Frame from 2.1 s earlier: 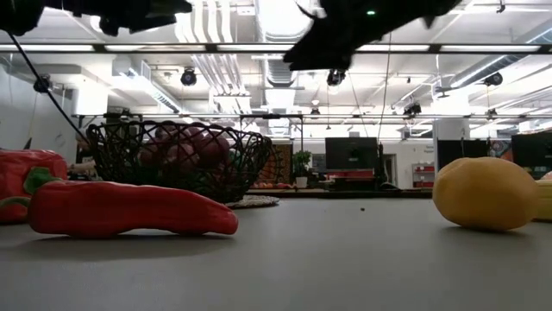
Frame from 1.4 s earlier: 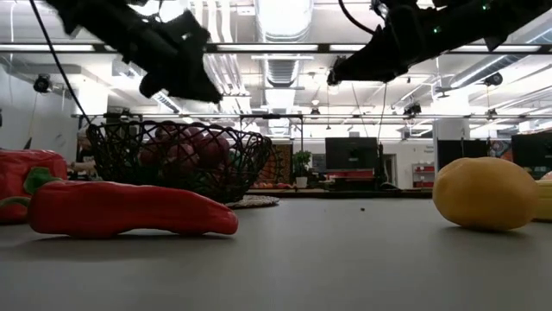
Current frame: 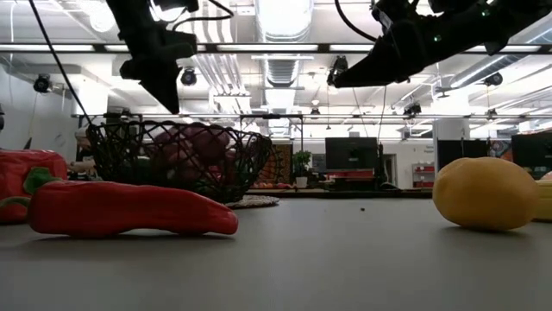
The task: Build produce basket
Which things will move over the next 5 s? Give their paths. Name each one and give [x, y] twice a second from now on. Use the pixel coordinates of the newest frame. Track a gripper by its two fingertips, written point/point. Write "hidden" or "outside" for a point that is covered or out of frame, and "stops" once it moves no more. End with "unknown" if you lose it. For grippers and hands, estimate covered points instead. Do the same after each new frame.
yellow banana: [536, 200] [536, 200] [536, 200] [536, 200] [536, 200] [536, 200] [536, 200] [536, 200] [529, 196] [491, 174] [454, 152]
robot's left gripper: [175, 111]/[175, 111] [203, 93]/[203, 93] [174, 129]/[174, 129] [155, 138]/[155, 138] [161, 130]/[161, 130] [190, 88]/[190, 88] [225, 26]/[225, 26] [232, 10]/[232, 10] outside outside [230, 2]/[230, 2]
robot's right gripper: [335, 82]/[335, 84] [339, 91]/[338, 93] [343, 100]/[343, 102] [344, 103]/[345, 105] [344, 103]/[345, 105] [345, 104]/[347, 109] [369, 105]/[366, 120] [499, 131]/[507, 146] [537, 160]/[550, 171] [532, 202]/[532, 201] [516, 196]/[513, 196]

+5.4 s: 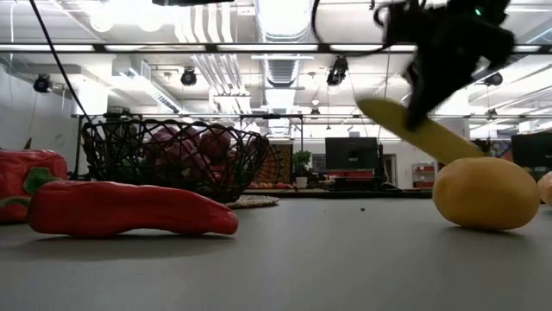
yellow banana: [423, 134] [380, 107] [337, 81] [311, 49] [312, 52] [312, 54] [312, 54] [237, 34] [179, 33] [153, 61] [127, 85]
robot's left gripper: outside outside [256, 1]/outside [285, 31]/[298, 20] [299, 43]/[312, 30] [311, 52]/[323, 44] [314, 52]/[319, 49] [281, 61]/[286, 57] [175, 30]/[177, 24] [156, 87]/[163, 86] [124, 115]/[130, 117]
robot's right gripper: [408, 127]/[405, 127] outside [316, 33]/[315, 39] [316, 21]/[313, 27] [317, 21]/[314, 28] [317, 25]/[313, 31] [324, 12]/[314, 33] [360, 25]/[353, 42] [370, 30]/[367, 44] [369, 36]/[366, 48] [370, 37]/[366, 49]

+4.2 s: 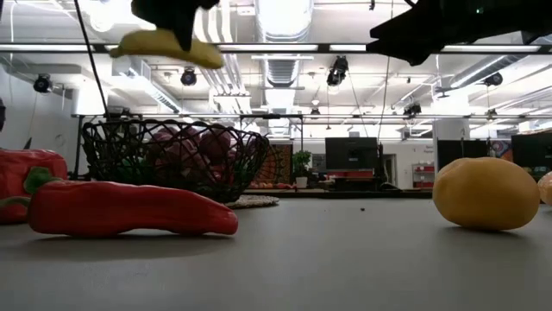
yellow banana: [168, 48] [143, 71] [117, 94] [96, 113] [92, 117] [99, 124] stops
robot's left gripper: [177, 55]/[182, 52] [136, 105]/[143, 106] [115, 119]/[121, 121] [106, 122]/[113, 125] [104, 128]/[111, 131] [115, 129]/[133, 133] [145, 101]/[162, 99] [243, 49]/[243, 36] outside [278, 0]/outside outside
robot's right gripper: [370, 35]/[366, 47] [370, 37]/[366, 49] [369, 40]/[367, 51] [369, 47]/[368, 56] [369, 47]/[368, 57] [369, 47]/[368, 56] [369, 50]/[369, 58] [371, 57]/[370, 66] [400, 29]/[381, 55] [444, 59]/[411, 85] [502, 128]/[440, 132]

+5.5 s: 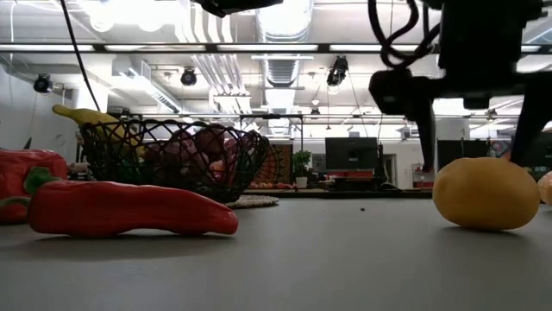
yellow potato: [486, 194] [471, 194] [430, 169] [346, 112] [273, 86] [227, 96] [217, 135] [222, 152] stops
robot's left gripper: outside outside outside outside outside outside outside outside outside [246, 16]/outside [229, 83]/[230, 55]
robot's right gripper: [514, 175]/[437, 170] [506, 185]/[432, 179] [483, 179]/[434, 175] [361, 105]/[341, 103] [260, 68]/[262, 71] [228, 97]/[236, 103] [219, 116]/[232, 122] [234, 86]/[245, 93] [255, 81]/[259, 86] [301, 84]/[299, 89] [326, 80]/[322, 83]

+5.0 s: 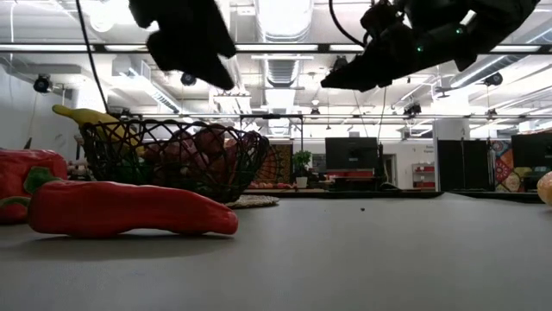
long red chili pepper: [123, 210] [123, 210] [123, 210] [121, 209] [167, 188] [224, 162] [248, 180] [263, 209] [254, 206] [258, 188] [263, 107]
robot's left gripper: [229, 83]/[230, 55] [114, 170]/[85, 154] [135, 183]/[114, 181] [138, 184]/[126, 183] [149, 177]/[149, 177] [237, 121]/[237, 121] [237, 136]/[241, 134] [234, 164]/[255, 157] [237, 194]/[254, 196] [236, 203]/[241, 204] [246, 86]/[254, 70]
robot's right gripper: [326, 80]/[322, 83] [336, 100]/[331, 102] [338, 103]/[333, 105] [338, 102]/[333, 105] [338, 103]/[333, 105] [338, 103]/[333, 104] [339, 105]/[334, 106] [340, 106]/[334, 107] [340, 106]/[334, 107] [341, 108]/[335, 109] [342, 111]/[336, 111]

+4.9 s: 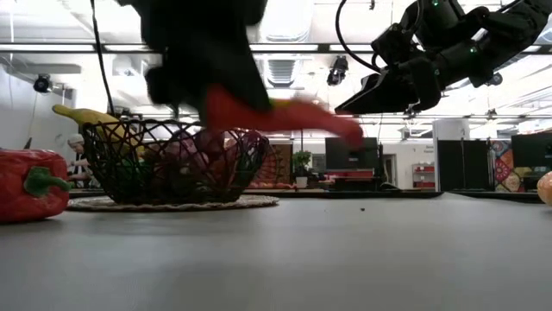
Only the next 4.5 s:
long red chili pepper: [274, 116] [219, 73] [180, 59] [143, 76] [112, 107] [101, 124] [109, 138] [115, 144] stops
robot's left gripper: [253, 122]/[261, 111] [148, 30]/[152, 21] [175, 64]/[180, 58] [138, 81]/[143, 74] [94, 103]/[98, 98] [91, 121]/[93, 117] [91, 121]/[94, 117] [101, 117]/[106, 110] [131, 85]/[140, 76] [84, 61]/[108, 44]

